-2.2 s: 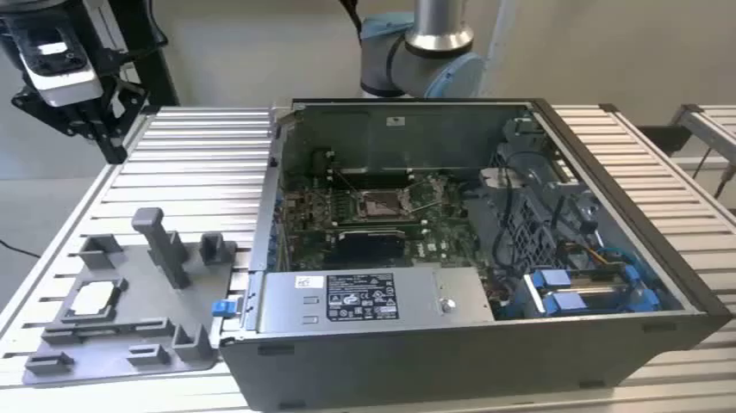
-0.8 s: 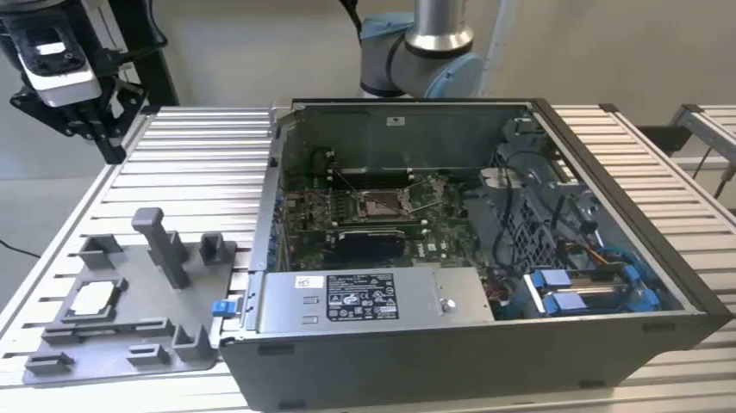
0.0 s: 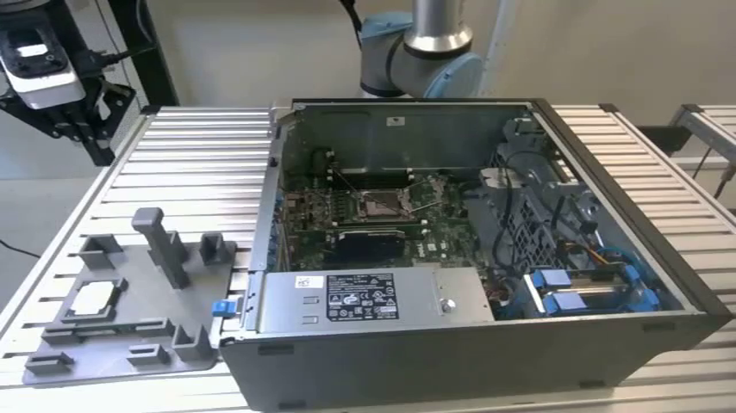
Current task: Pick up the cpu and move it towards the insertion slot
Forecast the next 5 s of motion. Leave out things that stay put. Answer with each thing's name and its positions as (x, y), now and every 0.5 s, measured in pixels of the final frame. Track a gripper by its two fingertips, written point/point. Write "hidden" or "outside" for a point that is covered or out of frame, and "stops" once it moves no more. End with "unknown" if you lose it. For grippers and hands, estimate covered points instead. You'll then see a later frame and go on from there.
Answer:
black two-finger gripper: (100, 164)/(109, 162) (89, 171)/(98, 168) (78, 177)/(87, 175) (67, 184)/(76, 182) (56, 190)/(66, 188) (56, 192)/(66, 189) (47, 192)/(73, 190) (41, 196)/(78, 194) (36, 203)/(83, 201) (32, 209)/(87, 206) (28, 216)/(89, 212)

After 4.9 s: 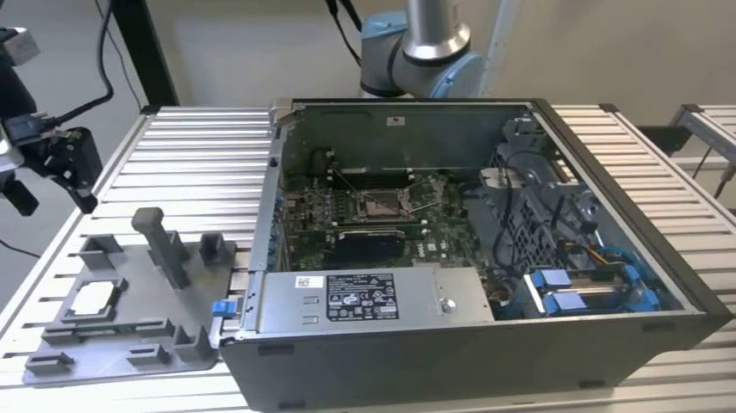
black two-finger gripper: (29, 213)/(90, 210) (25, 224)/(86, 221) (26, 232)/(86, 229) (29, 236)/(89, 233) (33, 242)/(92, 238) (37, 248)/(95, 244) (39, 253)/(96, 248) (41, 257)/(98, 253) (44, 262)/(100, 257) (46, 268)/(101, 264) (47, 276)/(101, 272)

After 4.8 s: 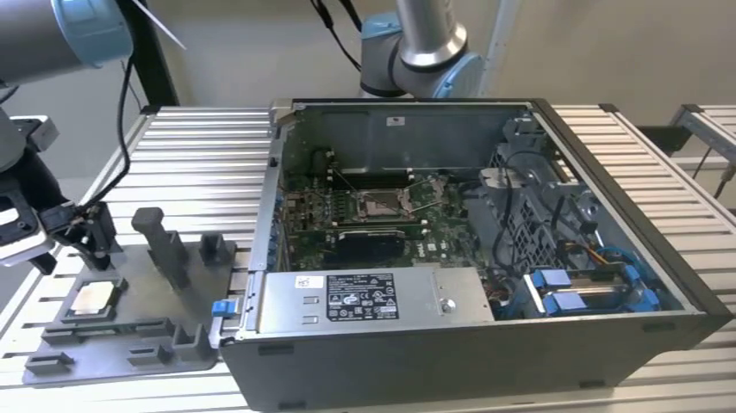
black two-finger gripper: (47, 272)/(101, 268) (48, 281)/(102, 277) (49, 288)/(103, 283) (50, 291)/(104, 286) (51, 294)/(105, 288) (53, 296)/(108, 291) (54, 299)/(111, 294) (55, 302)/(115, 297) (58, 302)/(115, 297) (61, 303)/(114, 298) (64, 304)/(114, 298)

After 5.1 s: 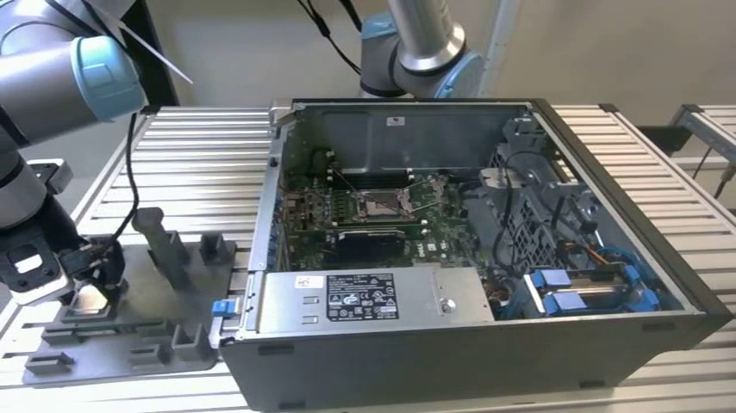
black two-finger gripper: (64, 304)/(114, 298) (68, 304)/(112, 298) (70, 303)/(109, 297) (63, 297)/(104, 292) (61, 294)/(101, 289) (60, 295)/(103, 291) (60, 298)/(106, 293) (64, 302)/(110, 298) (67, 305)/(112, 300) (68, 305)/(111, 301) (64, 300)/(107, 296)

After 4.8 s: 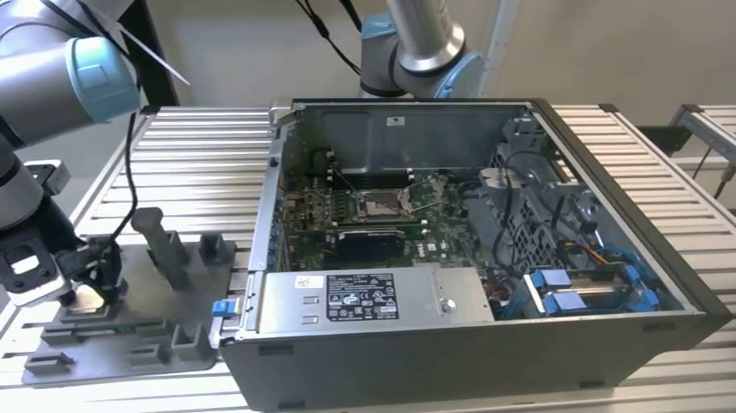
square silver CPU: (90, 298) (79, 288) (69, 279) (59, 268) (48, 257) (36, 244) (25, 230) (13, 217) (6, 204) (0, 190) hidden
black two-finger gripper: (68, 304)/(110, 301) (59, 294)/(102, 290) (49, 285)/(94, 280) (39, 275)/(85, 270) (28, 264)/(75, 258) (18, 250)/(64, 245) (9, 236)/(54, 231) (0, 223)/(44, 218) (0, 209)/(32, 204) (0, 195)/(21, 189) (0, 185)/(14, 179)

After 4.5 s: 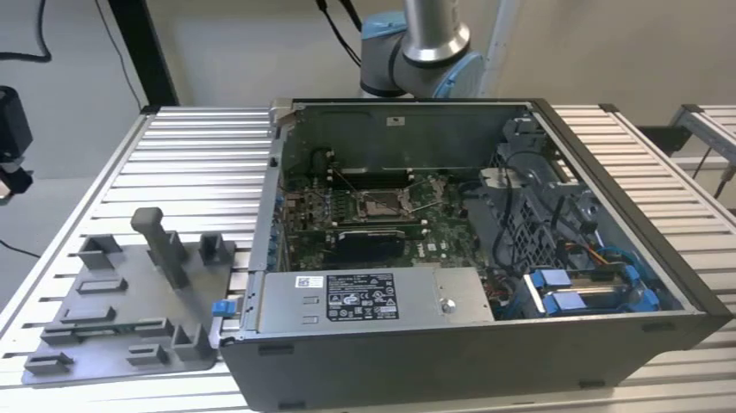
square silver CPU: (0, 190) hidden hidden hidden hidden hidden (28, 156) (49, 155) (75, 155) (101, 154) (125, 153)
black two-finger gripper: (0, 195)/(21, 189) (0, 185)/(14, 179) (0, 175)/(8, 169) (0, 165)/(1, 159) (0, 162)/(17, 157) (1, 160)/(37, 157) (1, 159)/(58, 157) (22, 158)/(83, 157) (49, 158)/(109, 157) (76, 158)/(135, 156) (100, 158)/(157, 156)

